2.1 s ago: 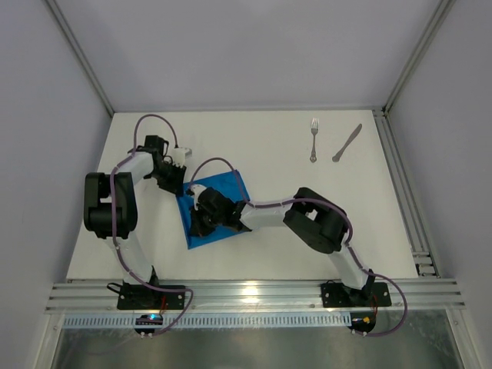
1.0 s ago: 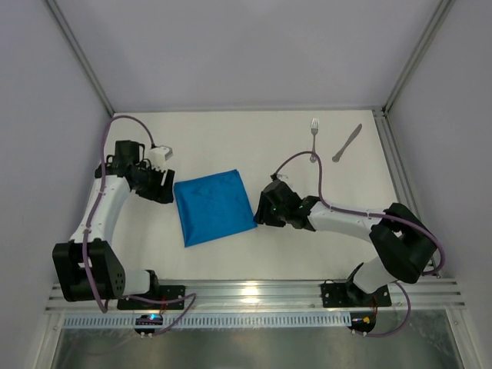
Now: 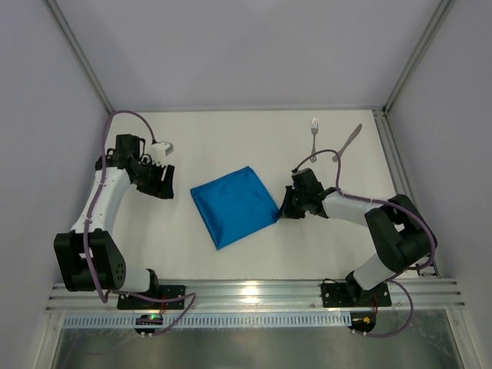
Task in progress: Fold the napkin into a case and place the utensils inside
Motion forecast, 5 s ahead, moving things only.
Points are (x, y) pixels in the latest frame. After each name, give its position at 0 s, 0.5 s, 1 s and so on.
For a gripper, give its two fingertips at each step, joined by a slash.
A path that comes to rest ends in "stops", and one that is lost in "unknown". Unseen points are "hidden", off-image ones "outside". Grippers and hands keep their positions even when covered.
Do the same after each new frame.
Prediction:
blue napkin: (234, 207) (243, 204) (244, 203) (244, 203) (244, 203) (244, 204) (244, 204) (244, 204) (241, 205) (237, 207) (236, 209)
robot's left gripper: (160, 192)/(173, 196) (175, 186)/(186, 190) (191, 182)/(201, 186) (192, 182)/(201, 186) (192, 182)/(201, 186) (192, 182)/(201, 186) (192, 182)/(201, 186) (189, 182)/(199, 185) (192, 186)/(200, 189) (194, 190)/(199, 192) (194, 192)/(198, 194)
robot's right gripper: (279, 215)/(279, 215) (279, 171)/(293, 172) (261, 157)/(265, 157) (254, 168)/(257, 168) (254, 167)/(255, 167) (255, 168)/(255, 168) (249, 167)/(249, 167) (234, 211)/(234, 211) (231, 227)/(231, 227) (228, 235)/(228, 235) (223, 238)/(223, 238)

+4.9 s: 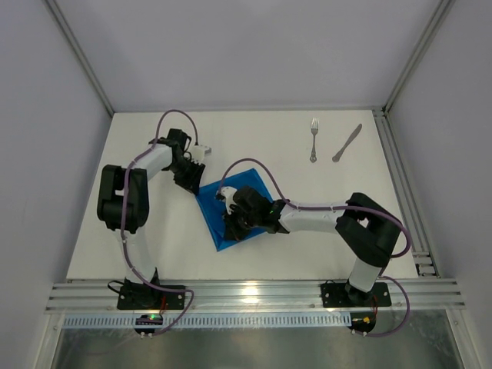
robot's left gripper: (194, 192)/(198, 194) (193, 192)/(199, 194) (197, 185)/(205, 189) (204, 200)/(209, 207) (215, 234)/(215, 247) (215, 233)/(216, 241) (214, 232)/(214, 246) (219, 231)/(216, 246) (218, 238)/(217, 245) (215, 244)/(215, 244) (209, 248)/(209, 248)
robot's right gripper: (225, 238)/(225, 238) (220, 241)/(223, 238) (211, 244)/(218, 237) (237, 229)/(243, 226) (273, 218)/(282, 219) (274, 222)/(281, 223) (273, 217)/(279, 218) (269, 210)/(276, 210) (270, 208)/(273, 208) stops

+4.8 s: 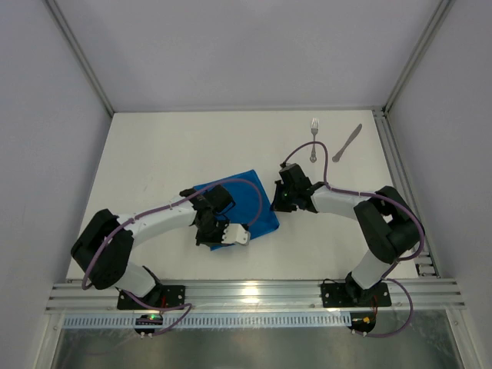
blue napkin: (235, 209) (236, 209) (236, 209) (236, 209) (235, 209) (234, 209) (231, 208) (228, 206) (224, 208) (217, 216) (214, 219)
robot's left gripper: (211, 246)/(211, 246) (208, 249)/(208, 249) (214, 228)/(214, 232) (197, 187)/(207, 193) (192, 186)/(203, 193) (193, 188)/(198, 192) (195, 190)/(197, 191) (186, 194)/(186, 194) (181, 213)/(181, 213) (177, 230)/(177, 231) (165, 216)/(172, 225)
robot's right gripper: (272, 209)/(272, 209) (272, 210)/(277, 210) (273, 206)/(274, 206) (264, 221)/(264, 220) (260, 223)/(261, 223) (214, 231)/(224, 225) (200, 243)/(214, 233) (212, 244)/(216, 240) (225, 246)/(236, 233) (257, 221)/(262, 220) (257, 207)/(261, 208)

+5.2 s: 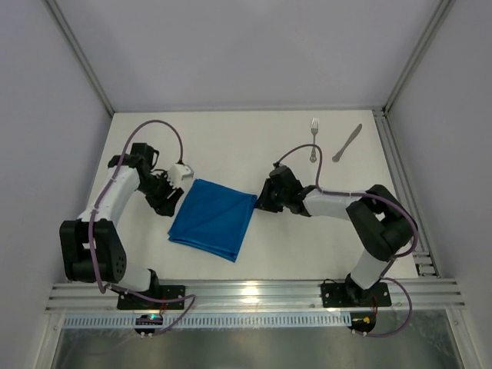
robot's left gripper: (167, 206)/(173, 215) (218, 191)/(223, 199) (233, 184)/(238, 190) (239, 188)/(243, 193) (242, 189)/(246, 195) (222, 193)/(224, 204) (198, 231)/(197, 243) (197, 236)/(197, 236) (194, 240)/(194, 240) stops
robot's right gripper: (255, 206)/(259, 206) (254, 200)/(256, 201) (250, 194)/(250, 194) (250, 191)/(250, 191) (249, 186)/(249, 186) (249, 185)/(249, 185) (250, 185)/(250, 185) (250, 185)/(250, 185) (250, 185)/(250, 185) (250, 181)/(259, 184) (236, 230)/(246, 224)

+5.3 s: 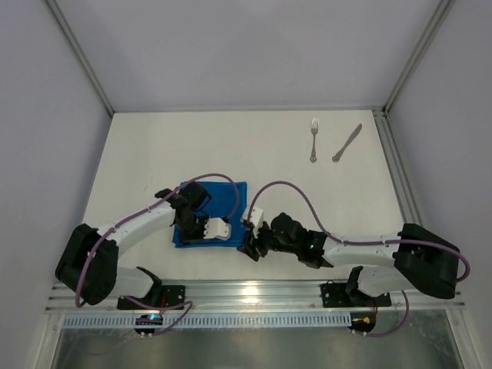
robot's left gripper: (194, 243)/(194, 243) (194, 245)/(194, 245) (195, 245)/(195, 246) (194, 241)/(192, 254) (208, 232)/(207, 254) (214, 233)/(213, 255) (215, 243)/(215, 246) (214, 244)/(214, 244) stops
robot's right gripper: (237, 247)/(243, 234) (237, 252)/(241, 237) (240, 251)/(241, 243) (238, 246)/(238, 246) (237, 246)/(237, 246) (240, 250)/(240, 250) (240, 248)/(240, 248) (237, 249)/(241, 238) (253, 233)/(268, 238) (237, 237)/(243, 248) (229, 236)/(233, 244)

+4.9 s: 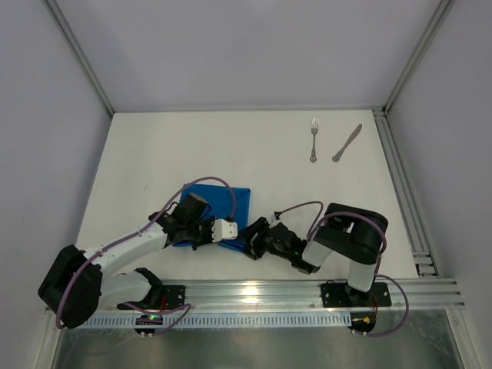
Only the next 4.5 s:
blue napkin: (213, 218) (211, 217) (208, 216) (208, 214) (209, 213) (215, 211) (219, 209) (232, 206) (244, 204) (258, 202)
robot's left gripper: (214, 241)/(214, 241) (213, 240)/(213, 245) (213, 227)/(215, 254) (216, 226)/(218, 252) (211, 222)/(215, 239) (194, 223)/(197, 235) (183, 225)/(185, 232) (182, 231)/(182, 231) (194, 220)/(194, 220) (220, 208)/(220, 208)
robot's right gripper: (230, 235)/(234, 245) (231, 241)/(231, 241) (226, 237)/(226, 237) (225, 232)/(225, 232) (226, 231)/(226, 231) (231, 231)/(231, 231) (234, 233)/(234, 233) (236, 234)/(236, 234) (248, 213)/(248, 213) (276, 190)/(276, 190)

